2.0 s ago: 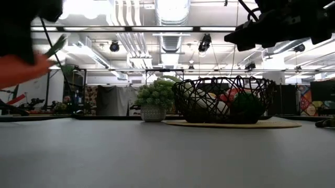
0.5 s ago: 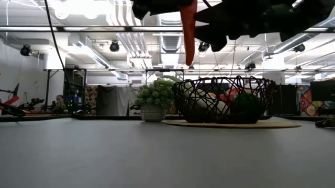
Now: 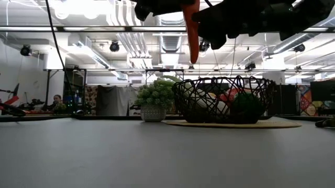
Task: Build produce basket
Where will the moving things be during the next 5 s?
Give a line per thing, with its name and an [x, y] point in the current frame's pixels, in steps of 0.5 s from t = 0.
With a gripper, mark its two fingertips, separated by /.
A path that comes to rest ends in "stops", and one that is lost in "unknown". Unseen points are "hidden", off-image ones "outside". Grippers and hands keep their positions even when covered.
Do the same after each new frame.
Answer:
orange toy carrot: [192, 20] [192, 22] [193, 29] [194, 39] [204, 39] [206, 31] [200, 40] [210, 55] [226, 72] [225, 70] [218, 79]
robot's left gripper: [187, 6]/[191, 1] [188, 8]/[192, 3] [182, 5]/outside outside outside outside outside outside outside stops
robot's right gripper: [193, 19]/[189, 29] [191, 24]/[190, 26] [193, 29]/[191, 31] [195, 42]/[194, 45] [213, 45]/[211, 47] [211, 35]/[211, 36] [194, 40]/[195, 40] [210, 56]/[213, 57] [224, 67]/[227, 68] [224, 65]/[226, 65] [216, 71]/[218, 71]

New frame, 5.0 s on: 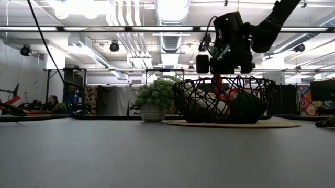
orange toy carrot: [218, 79] [218, 84] [220, 87] [222, 88] stops
robot's right gripper: [216, 71]/[218, 71] [216, 76]/[219, 76] [213, 81]/[221, 81] [209, 70]/[222, 70] [207, 35]/[219, 39] [235, 20]/[240, 38] outside outside outside outside outside

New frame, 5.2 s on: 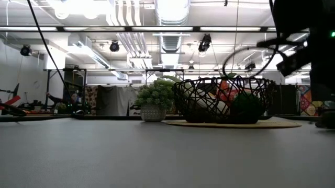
dark toy eggplant: [331, 118] [263, 53] [228, 28] [225, 23] [227, 25] [229, 26] [231, 28] [230, 31] [227, 33] [221, 38] [221, 58]
robot's left gripper: outside outside outside outside outside outside [216, 4]/outside outside outside [215, 5]/[215, 5] [212, 30]/[212, 30]
robot's right gripper: outside [263, 42]/[263, 43] [230, 7]/[230, 7] [230, 8]/[230, 8] [230, 9]/[230, 9] [230, 8]/[230, 8] [230, 8]/[230, 8] [231, 13]/[231, 13] [231, 7]/[231, 10] outside/[237, 2] outside/[242, 2]

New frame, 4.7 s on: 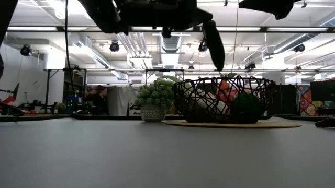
dark toy eggplant: [214, 45] [227, 70] [219, 84] [212, 96] [211, 99] stops
dark tapered sweet potato: [329, 123] [329, 123] [329, 123] [329, 123] [329, 123] [329, 123] [329, 123] [329, 123] [329, 123] [327, 124] [321, 111]
robot's left gripper: [209, 16]/[209, 16] [220, 41]/[220, 41] [222, 54]/[224, 54] [220, 56]/[226, 54] [203, 32]/[208, 29] outside outside stops
robot's right gripper: outside/[240, 5] outside/[242, 2] outside/[242, 2] outside/[242, 3] outside/[242, 6] outside/[261, 22] outside outside outside outside outside

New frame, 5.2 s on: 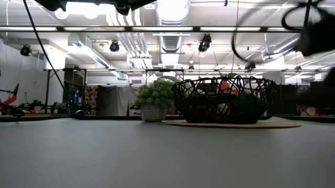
dark tapered sweet potato: [317, 98] [261, 41] [236, 42] [246, 49] [243, 48] [238, 50] [240, 58] [240, 73] [239, 89] [238, 98] [238, 98]
robot's left gripper: outside outside outside outside outside outside outside outside outside outside [96, 7]/[93, 4]
robot's right gripper: outside [257, 31]/[252, 42] [228, 43]/[228, 46] [248, 51]/[248, 51] [245, 50]/[239, 47] [239, 52]/[232, 50] [246, 58]/[236, 55] [248, 59]/[235, 55] [243, 54]/[234, 47] [216, 11]/[213, 12] [223, 12]/[223, 12]

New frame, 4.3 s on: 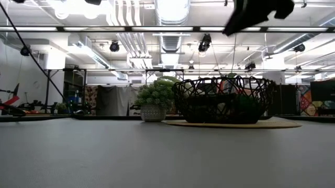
robot's left gripper: outside outside [87, 13]/[84, 11] [84, 25]/[81, 23] [83, 28]/[80, 25] [84, 29]/[80, 27] stops
robot's right gripper: [229, 39]/[226, 36] [219, 3]/[218, 3] [234, 18]/[234, 18] [253, 23]/[253, 23] [271, 13]/[270, 14] [270, 17]/[269, 18] [262, 58]/[261, 57] [261, 61]/[260, 61] stops

